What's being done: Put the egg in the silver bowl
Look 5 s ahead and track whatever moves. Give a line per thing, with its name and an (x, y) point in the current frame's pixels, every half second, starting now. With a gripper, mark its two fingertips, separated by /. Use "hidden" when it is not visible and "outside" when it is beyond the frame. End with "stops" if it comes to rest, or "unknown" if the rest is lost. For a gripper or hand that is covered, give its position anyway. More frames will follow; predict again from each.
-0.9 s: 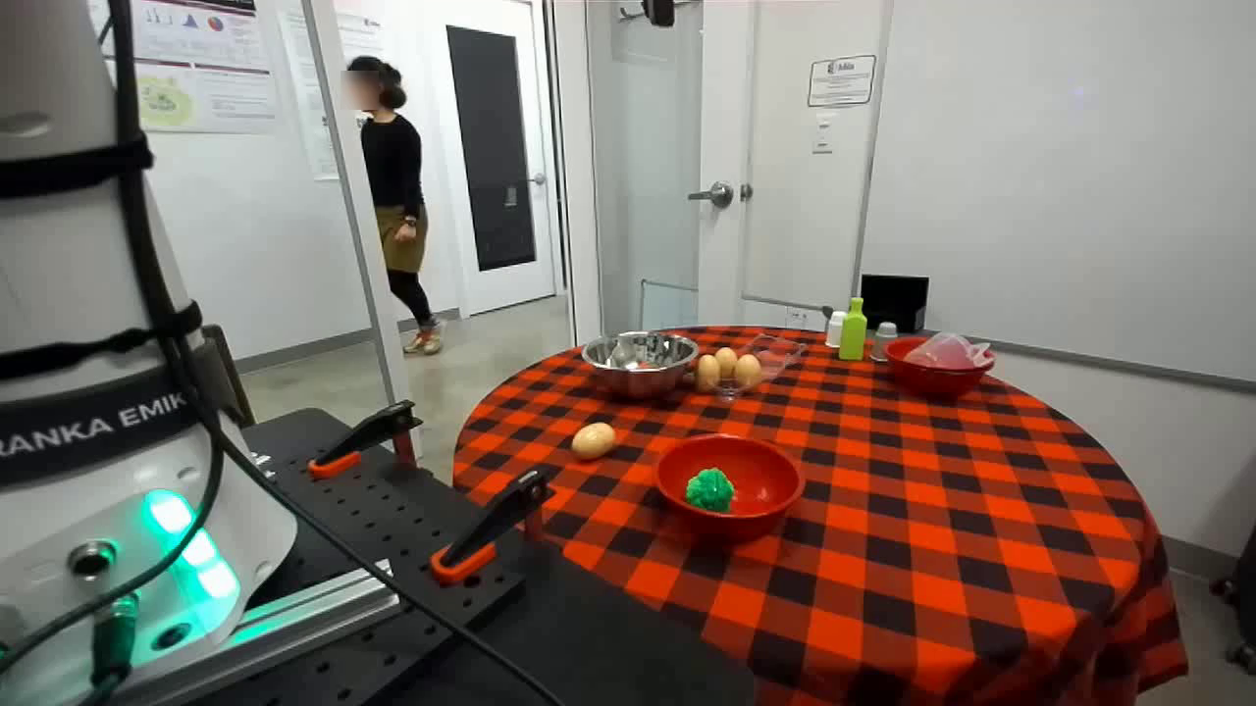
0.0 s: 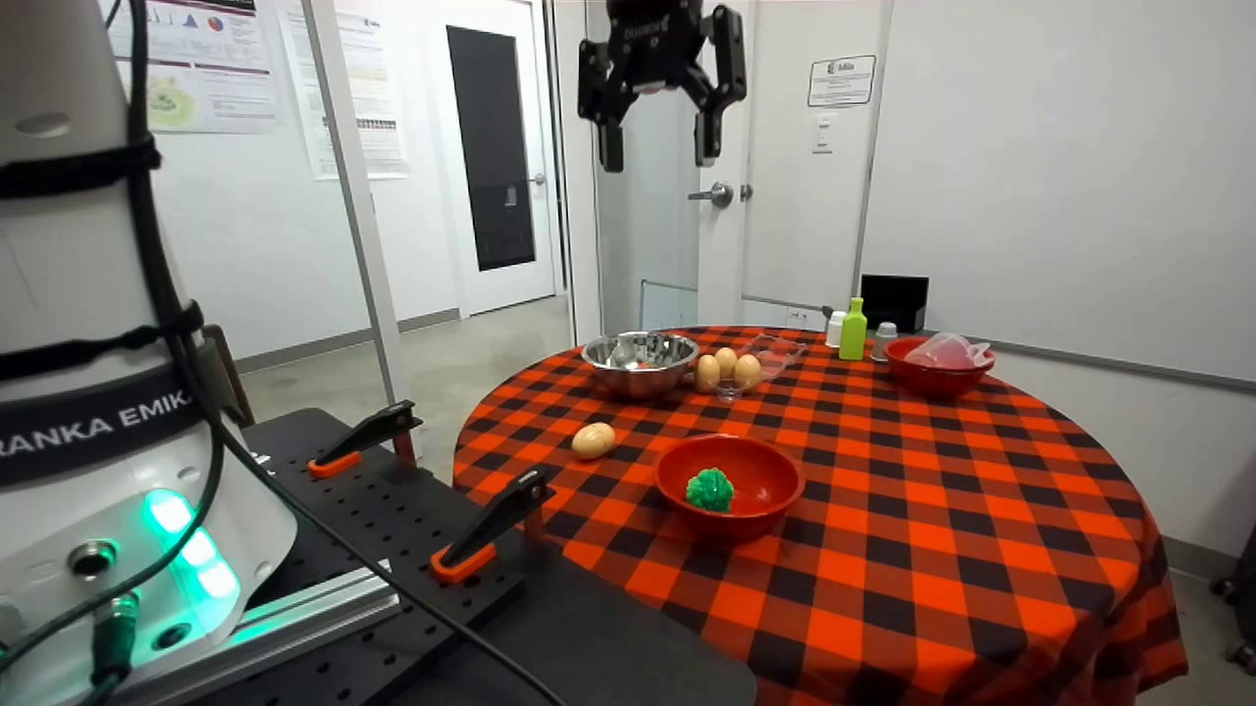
beige egg: (593, 441) (593, 441) (593, 441) (593, 441) (593, 441) (593, 442) (594, 443) (596, 442) (601, 424) (608, 394) (615, 356)
gripper: (712, 165)/(625, 172) (651, 270)/(580, 263) (625, 330)/(562, 317) (607, 380)/(551, 362) (614, 413)/(560, 393) (624, 434)/(574, 413) (622, 449)/(579, 429) (611, 455)/(587, 443) (614, 448)/(589, 437) (625, 399)/(598, 392) (629, 363)/(602, 360)

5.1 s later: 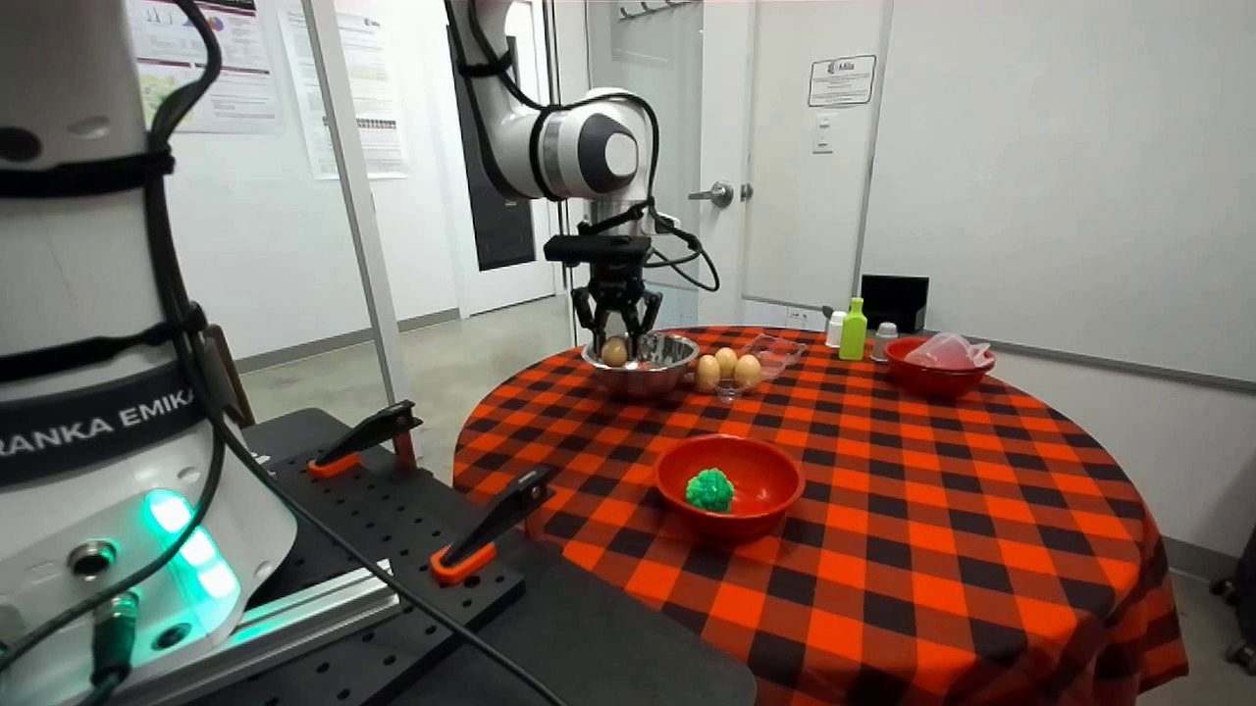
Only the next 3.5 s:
gripper: (631, 360)/(604, 357) (639, 341)/(613, 340) (641, 354)/(616, 353) (647, 367)/(618, 366) (662, 361)/(614, 359) (667, 354)/(620, 353) (676, 321)/(627, 322) (684, 310)/(632, 313)

